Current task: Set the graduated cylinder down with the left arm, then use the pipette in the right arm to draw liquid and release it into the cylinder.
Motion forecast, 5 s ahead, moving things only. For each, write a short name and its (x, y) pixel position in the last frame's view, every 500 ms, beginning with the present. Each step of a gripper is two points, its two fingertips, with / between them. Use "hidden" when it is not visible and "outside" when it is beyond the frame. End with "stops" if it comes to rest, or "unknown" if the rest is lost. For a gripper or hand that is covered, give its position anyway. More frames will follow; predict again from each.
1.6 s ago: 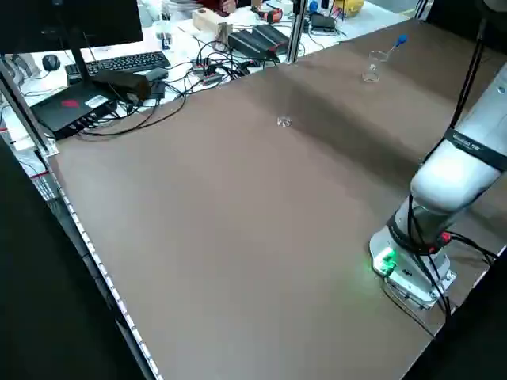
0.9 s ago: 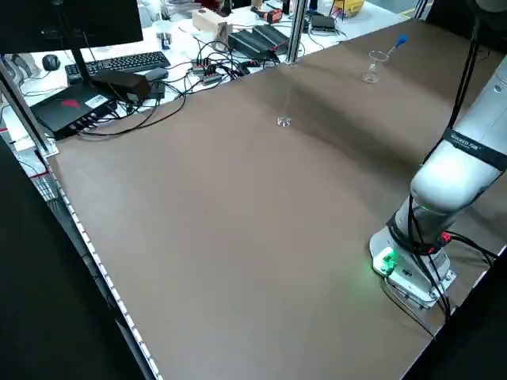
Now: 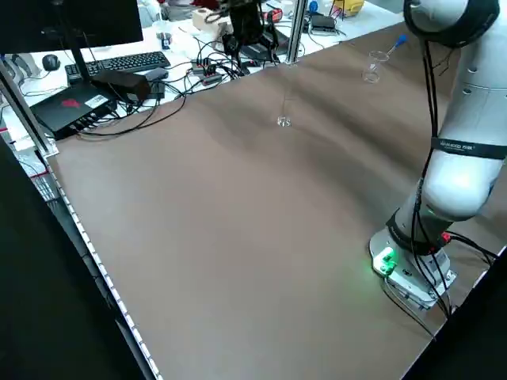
left gripper: (238, 65)/(274, 60) (247, 72)/(277, 74) (256, 79)/(280, 87) (265, 83)/(288, 94) (274, 85)/(294, 95) (279, 89)/(293, 96) (284, 92)/(292, 97) (285, 90)/(293, 95) (287, 89)/(294, 93) (309, 77)/(316, 81) (332, 65)/(339, 69)

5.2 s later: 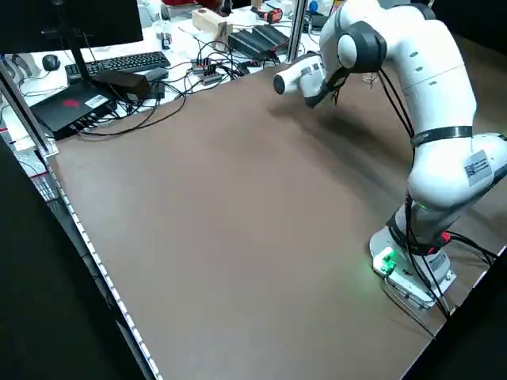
left gripper: (341, 60)/(348, 64) (344, 65)/(351, 69) (347, 70)/(355, 74) (344, 72)/(354, 78) (329, 69)/(346, 78) (310, 61)/(333, 72) (278, 30)/(303, 38) (274, 32)/(303, 34) (274, 39)/(307, 34) (284, 31)/(314, 27) (287, 29)/(315, 26)

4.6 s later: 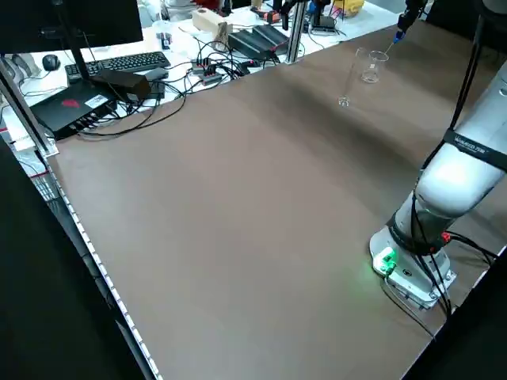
glass pipette with blue bulb: (386, 52) (387, 50) (389, 48) (391, 46) (392, 42) (394, 37) (395, 33) (396, 30) (397, 26) (395, 25) (392, 24)
right gripper: (397, 32)/(402, 36) (398, 31)/(404, 35) (400, 29)/(405, 33) (401, 27)/(407, 31) (403, 21)/(409, 25) (405, 15)/(411, 19) (407, 11)/(413, 15) (408, 7)/(414, 11) (409, 3)/(416, 7) outside outside

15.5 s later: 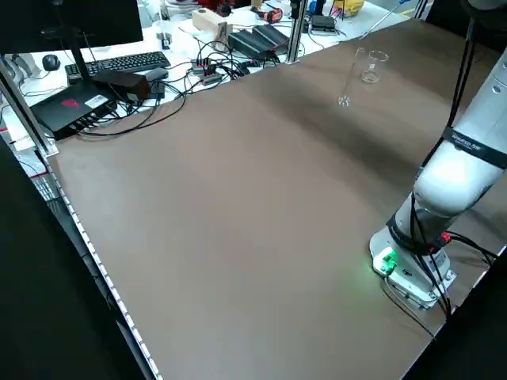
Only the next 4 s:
glass pipette with blue bulb: (385, 17) (390, 19) (395, 21) (399, 23) (397, 30) (395, 36) (393, 43) (390, 48) (387, 53)
right gripper: outside outside outside (413, 2)/(419, 6) (409, 9)/(415, 13) (405, 16)/(412, 19) (403, 21)/(409, 24) (403, 16)/(412, 17) (404, 12)/(414, 10)

